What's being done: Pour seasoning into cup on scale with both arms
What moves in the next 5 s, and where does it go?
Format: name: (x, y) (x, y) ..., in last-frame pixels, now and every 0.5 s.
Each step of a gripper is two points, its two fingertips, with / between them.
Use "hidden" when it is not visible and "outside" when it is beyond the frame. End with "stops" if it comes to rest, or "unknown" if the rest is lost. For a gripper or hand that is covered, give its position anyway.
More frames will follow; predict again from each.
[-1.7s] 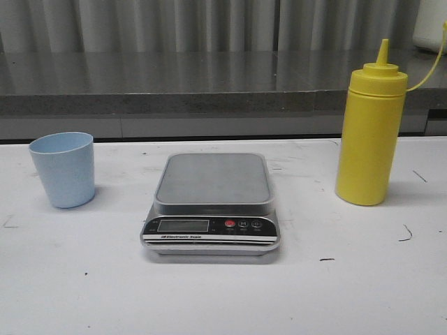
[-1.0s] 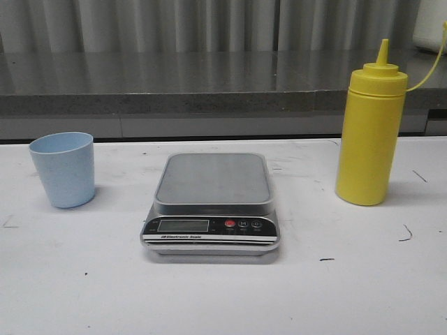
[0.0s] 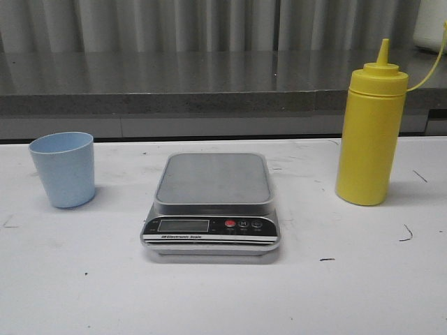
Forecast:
light blue cup: (64, 170) (64, 170) (64, 170) (64, 170) (64, 170) (64, 169) (68, 160) (90, 128) (146, 131) (202, 133) (215, 139)
robot's left gripper: outside outside outside outside outside/(38, 138) (43, 176)/(74, 178) (60, 183)/(62, 183) (85, 125)/(88, 125) (172, 98)/(174, 99) (203, 139)/(205, 140) (207, 148)/(209, 149)

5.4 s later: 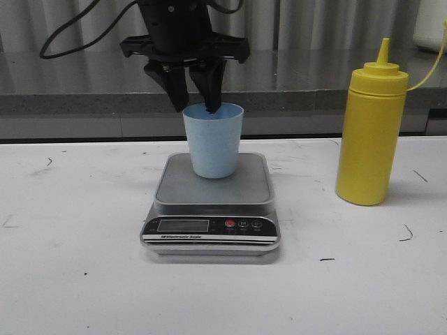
yellow squeeze bottle: (371, 131) (371, 131) (371, 131) (371, 131) (371, 131) (371, 131) (371, 131) (371, 131) (371, 131) (365, 119) (344, 87)
robot's left gripper: (199, 133)/(223, 137) (163, 48)/(194, 50) outside outside stops
robot's right gripper: outside outside outside outside outside outside outside (408, 201)/outside (377, 188)/(427, 186) (375, 191)/(412, 191) (377, 163)/(415, 152)

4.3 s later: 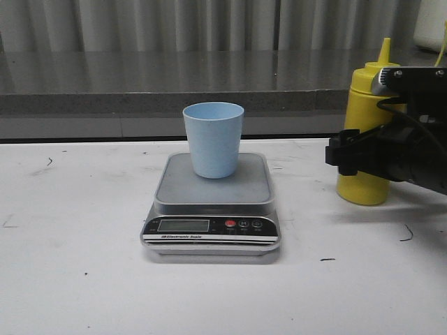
yellow squeeze bottle: (372, 131) (352, 98) (331, 66) (313, 45) (301, 17) (288, 5) (296, 4) (369, 10) (403, 69) (400, 92) (399, 74)
robot's right gripper: (371, 190)/(416, 189) (375, 181)/(413, 179) (365, 156)/(390, 128) (331, 127)/(336, 94) (343, 86)/(330, 52) (325, 63)/(306, 31) (331, 68)/(320, 32) (379, 69)/(408, 35) (406, 140)/(441, 129) (408, 169)/(439, 158) (401, 146)/(432, 137)

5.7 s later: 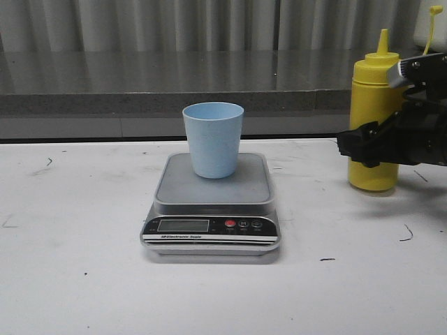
robot's right gripper: (377, 181)/(407, 174) (377, 182)/(409, 175) (403, 197)/outside outside outside outside outside outside stops

